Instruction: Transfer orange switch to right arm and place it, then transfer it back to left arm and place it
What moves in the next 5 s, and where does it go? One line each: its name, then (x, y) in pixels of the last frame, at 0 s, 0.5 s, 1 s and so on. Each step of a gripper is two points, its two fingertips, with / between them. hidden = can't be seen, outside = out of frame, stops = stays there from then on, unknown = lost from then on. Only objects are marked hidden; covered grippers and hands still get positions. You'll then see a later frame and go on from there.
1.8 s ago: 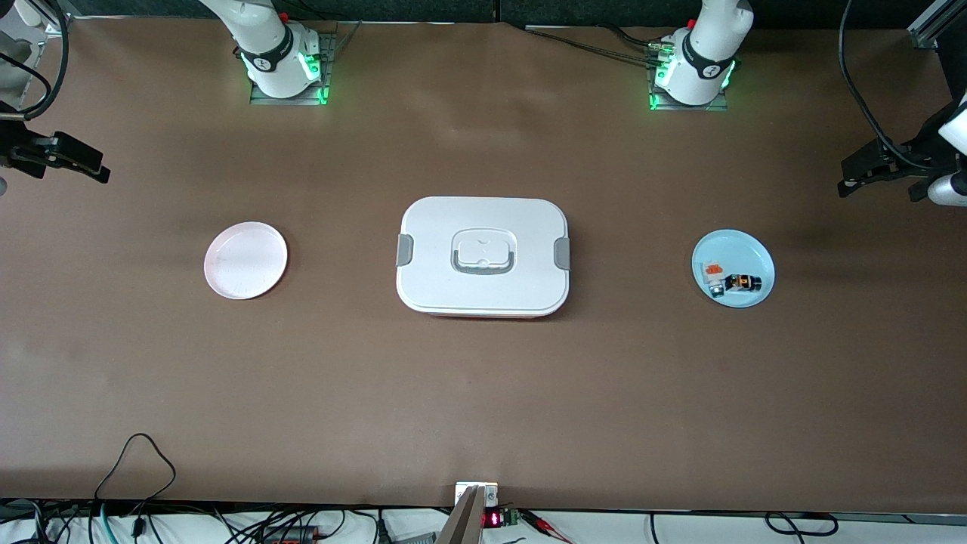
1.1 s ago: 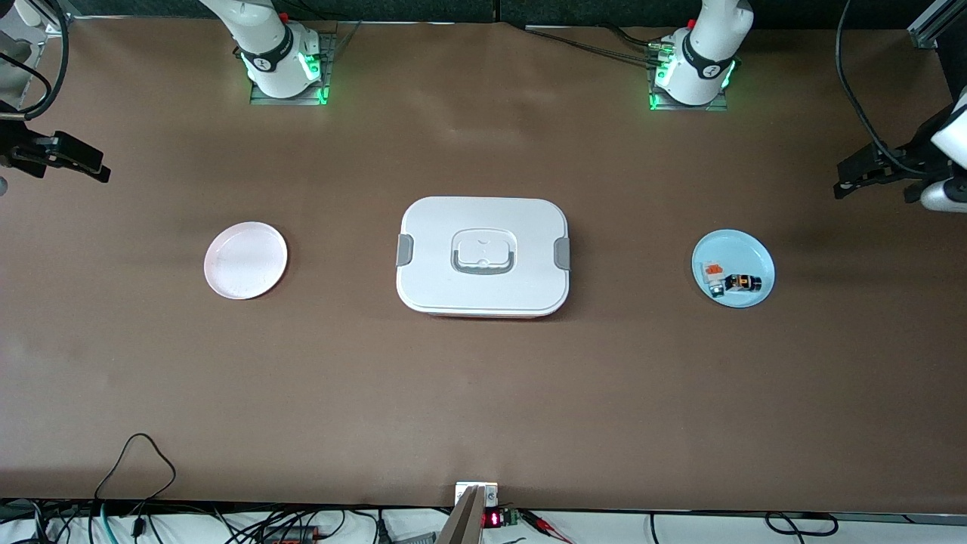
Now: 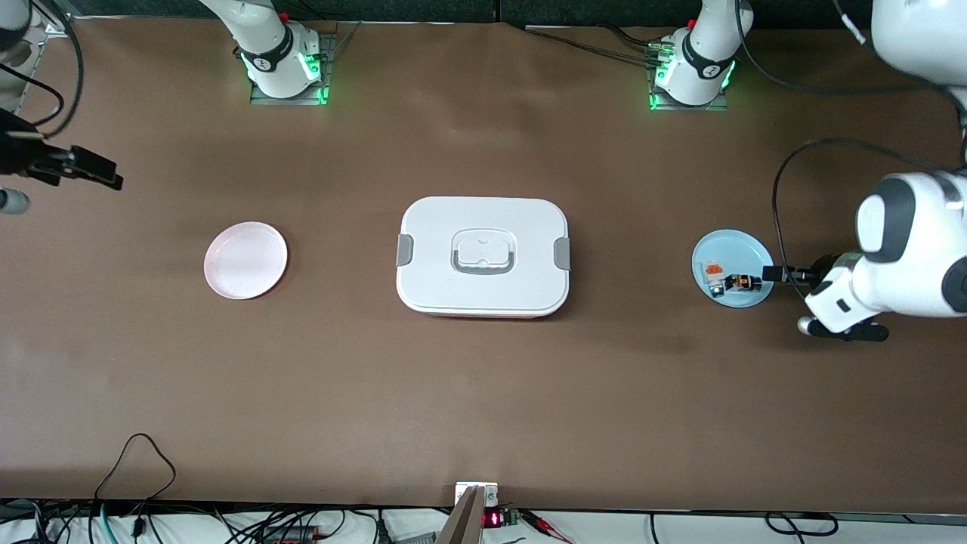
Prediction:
orange and black switch: (742, 283) (742, 283) (742, 283) (742, 283) (742, 283) (738, 281) (714, 272) (689, 263) (643, 249) (568, 226) (492, 203)
robot's left gripper: (765, 275)/(811, 279) (745, 278)/(784, 283) (735, 277)/(773, 281) (731, 277)/(766, 279) (729, 278)/(764, 280) (727, 280)/(762, 282) (730, 270)/(756, 275) (720, 257)/(741, 275) (614, 226)/(626, 254) (497, 192)/(511, 226) (452, 177)/(471, 217)
robot's right gripper: (63, 185)/(120, 189) (89, 195)/(144, 197) (124, 201)/(175, 200) (135, 202)/(186, 199) (170, 204)/(213, 191) (216, 209)/(249, 192) (221, 214)/(252, 199) (228, 217)/(258, 203) (253, 214)/(275, 197) (311, 213)/(326, 191) (388, 197)/(412, 183)

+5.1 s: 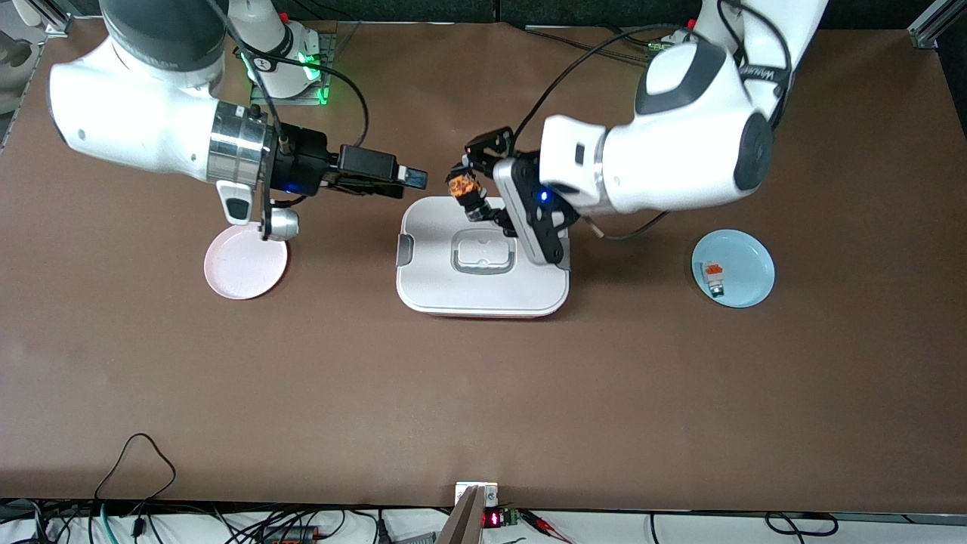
orange and black switch: (470, 196) (462, 191) (455, 185) (445, 187) (443, 187) (443, 189) (451, 195) (458, 200) stops
robot's left gripper: (453, 171)/(473, 213) (454, 147)/(476, 192) (445, 149)/(469, 192) (427, 168)/(455, 210) (426, 169)/(454, 210) (426, 170)/(455, 211) (430, 175)/(460, 215) (435, 181)/(465, 220) stops
robot's right gripper: (402, 193)/(423, 184) (420, 203)/(429, 205) (422, 211)/(428, 214) (411, 216)/(413, 222) (413, 207)/(410, 214) (438, 199)/(441, 206) (443, 189)/(447, 194) (444, 185)/(445, 190) (447, 189)/(446, 193) (452, 195)/(453, 195) (456, 195)/(457, 196)

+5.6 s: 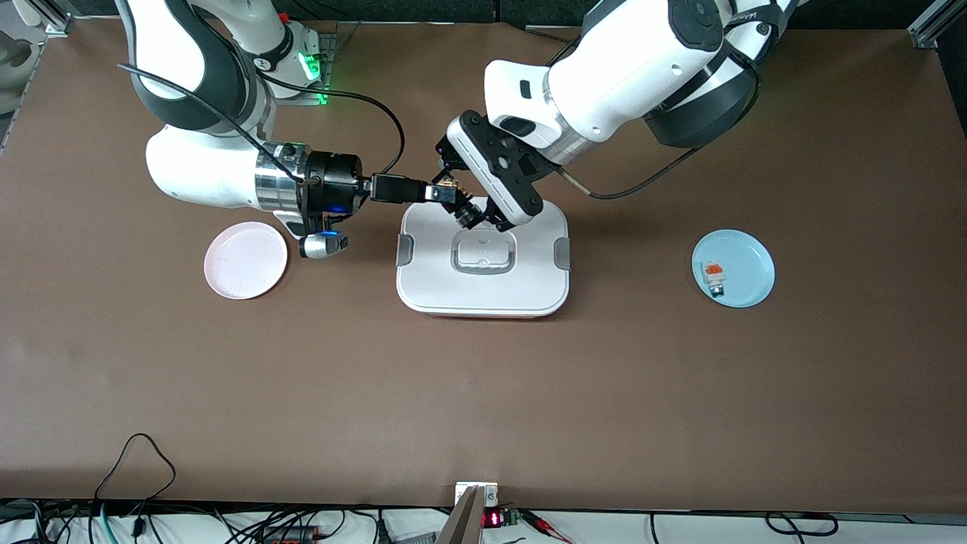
orange and black switch: (459, 201) (459, 201) (449, 211) (436, 222) (425, 227) (396, 232) (348, 229) (292, 226) (244, 231) (225, 238) (223, 247)
robot's left gripper: (436, 183)/(466, 222) (434, 174)/(474, 226) (453, 177)/(492, 227) (541, 174)/(584, 219) (666, 232)/(714, 262) (757, 282)/(807, 295) (793, 287)/(845, 294) (829, 223)/(890, 231) (800, 184)/(863, 192) (825, 186)/(887, 197) (825, 179)/(888, 190)
robot's right gripper: (456, 196)/(457, 196) (457, 196)/(458, 195) (457, 197)/(457, 197) (436, 215)/(436, 214) (432, 217)/(433, 216) (397, 224)/(400, 221) (350, 221)/(357, 218) (285, 221)/(296, 215) (237, 229)/(250, 220) (204, 238)/(215, 225) (193, 260)/(200, 245)

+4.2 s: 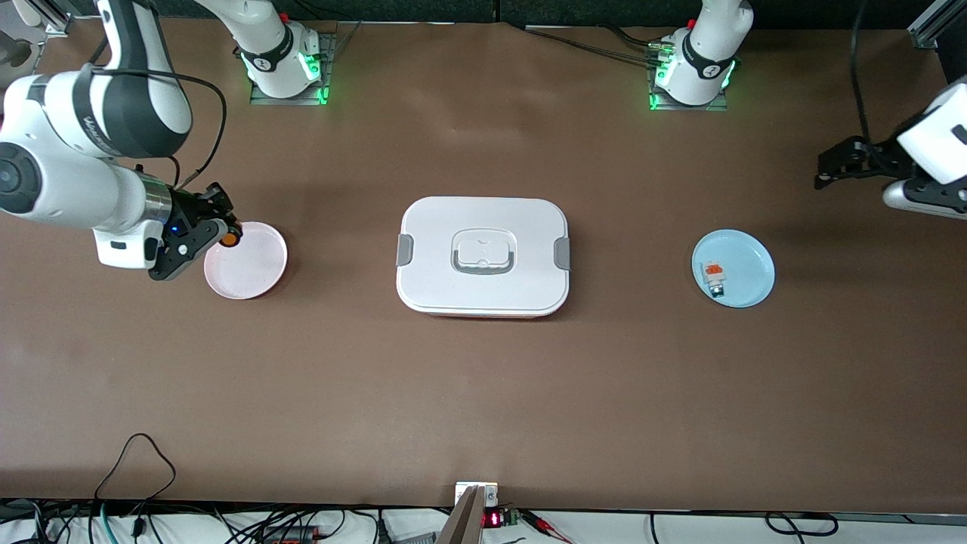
orange and black switch: (227, 233) (224, 242) (222, 251) (227, 255) (237, 254) (248, 252) stops
robot's left gripper: (818, 185)/(880, 195) (824, 180)/(887, 191) (830, 173)/(895, 183) (818, 169)/(881, 177) (819, 171)/(882, 178) (842, 172)/(905, 176) (847, 179)/(911, 183) (846, 183)/(910, 188) (811, 175)/(876, 182) (855, 173)/(920, 173) (869, 173)/(934, 169)
robot's right gripper: (217, 231)/(229, 220) (194, 249)/(203, 235) (202, 263)/(207, 249) (220, 266)/(224, 252) (226, 266)/(229, 253) (232, 261)/(235, 248) (226, 273)/(233, 238) (222, 282)/(247, 247) (201, 267)/(243, 248) (144, 220)/(197, 214) (62, 219)/(123, 226)

